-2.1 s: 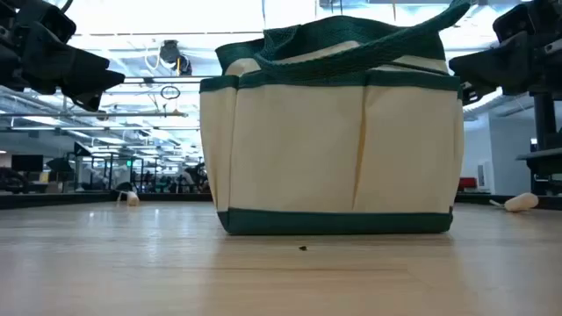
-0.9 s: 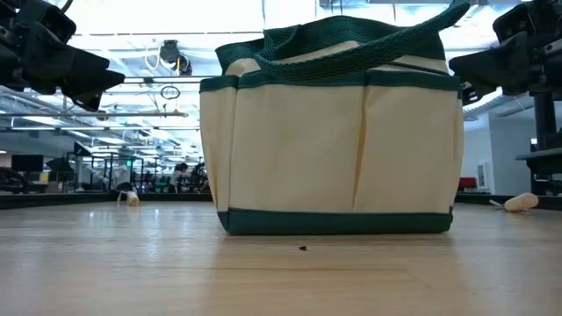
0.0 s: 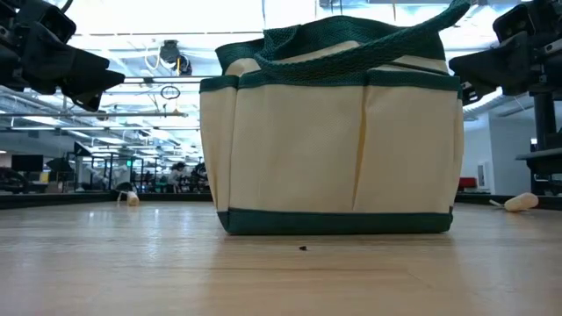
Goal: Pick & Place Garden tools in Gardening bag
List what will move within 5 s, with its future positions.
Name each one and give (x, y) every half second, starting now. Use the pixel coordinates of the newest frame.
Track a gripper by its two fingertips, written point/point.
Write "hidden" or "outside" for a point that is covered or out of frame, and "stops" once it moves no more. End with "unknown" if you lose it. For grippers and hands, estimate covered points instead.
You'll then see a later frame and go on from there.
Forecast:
robot's left gripper: (125, 80)/(108, 66) (125, 80)/(108, 66) (125, 80)/(108, 66) (129, 47)/(115, 23) (127, 17)/outside (146, 43)/(143, 20) (195, 55)/(204, 43) (242, 97)/(250, 92) (247, 127)/(257, 125) (245, 129)/(255, 127) (241, 130)/(252, 129)
robot's right gripper: (458, 83)/(458, 83) (458, 83)/(458, 83) (449, 87)/(449, 87) (435, 96)/(435, 96) stops

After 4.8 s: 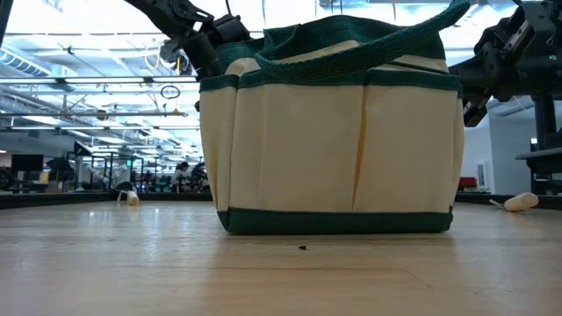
robot's left gripper: (241, 131)/(251, 129) (245, 138)/(260, 135) (247, 163)/(256, 166) (249, 169)/(253, 175) (248, 191)/(250, 198) (248, 195)/(248, 195) (249, 168)/(250, 169) (269, 52)/(269, 49) outside outside (299, 48)/(300, 42)
robot's right gripper: (435, 96)/(435, 96) (435, 96)/(435, 96) (435, 96)/(435, 96) (436, 98)/(436, 98) (436, 103)/(436, 103) (436, 103)/(436, 103) (436, 103)/(436, 103) (436, 103)/(436, 103) (437, 103)/(437, 103) (437, 108)/(437, 108) (437, 108)/(437, 108)

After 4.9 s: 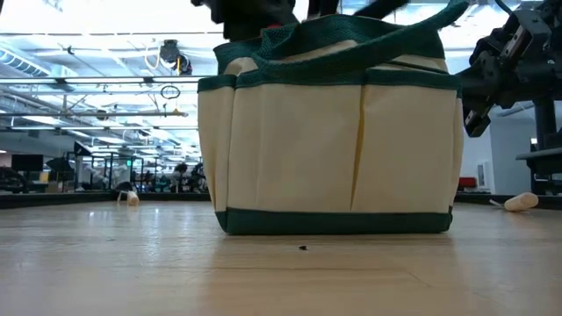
robot's left gripper: (300, 47)/(302, 42) (299, 56)/(301, 52) (300, 111)/(301, 107) (312, 128)/(318, 116) (302, 102)/(315, 63) outside (35, 10)/outside outside outside outside outside

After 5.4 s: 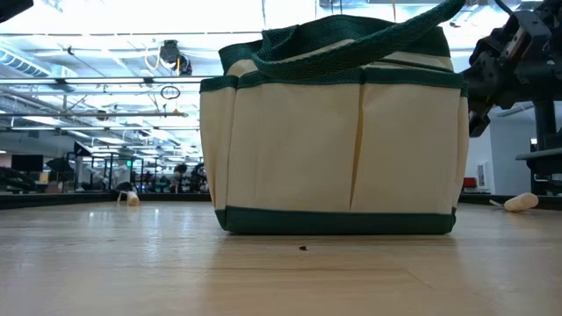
cream and green gardening bag: (335, 129) (335, 129) (335, 129) (335, 129) (335, 129) (330, 129) (312, 131) (308, 133) (310, 133) (314, 132) (316, 132)
green spray bottle: hidden (25, 46) hidden (321, 4) (278, 35) (265, 56) (251, 75) (244, 92) (245, 100) (248, 97) (250, 94)
robot's left gripper: outside outside outside outside (213, 4)/outside (204, 24)/(208, 15) (196, 39)/(199, 31) (196, 63)/(199, 55) (200, 77)/(203, 70) (197, 85)/(203, 68) (185, 71)/(197, 42)

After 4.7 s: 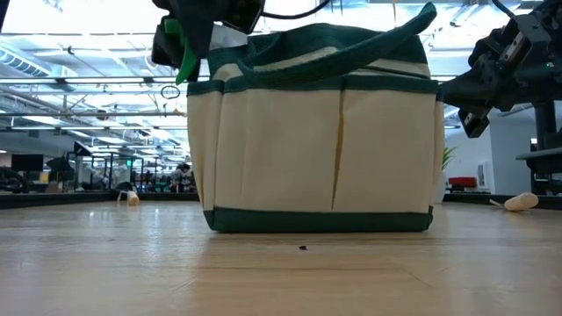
robot's left gripper: (193, 84)/(202, 62) (187, 70)/(200, 41) (183, 65)/(196, 37) (176, 50)/(189, 27) (169, 46)/(182, 26) (158, 67)/(171, 58) (155, 89)/(167, 90) (152, 97)/(160, 99) (159, 101)/(153, 103) (142, 134)/(132, 134) (129, 165)/(115, 166)

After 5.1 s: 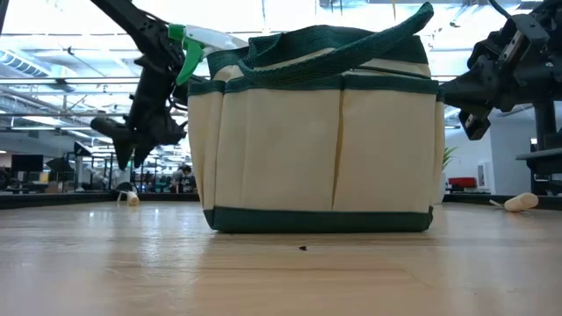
wooden-handled garden tool: (133, 199) (133, 199) (133, 199) (133, 199) (133, 199) (130, 199) (125, 198) (143, 192) (153, 189) hidden hidden
robot's left gripper: (133, 167)/(119, 168) (134, 177)/(117, 177) (132, 185)/(114, 184) (132, 192)/(113, 192) (141, 193)/(124, 195) (133, 199)/(115, 200) (128, 205)/(116, 206) (128, 204)/(121, 205) (172, 169)/(168, 171) (220, 93)/(221, 93) (258, 39)/(260, 35)
robot's right gripper: (436, 113)/(436, 113) (436, 113)/(436, 113) (436, 112)/(436, 112) (436, 112)/(436, 112) (436, 112)/(436, 112) (436, 112)/(436, 112) (436, 113)/(436, 113) (436, 113)/(436, 113) (432, 92)/(432, 92) (435, 42)/(435, 42) (442, 4)/(442, 4)

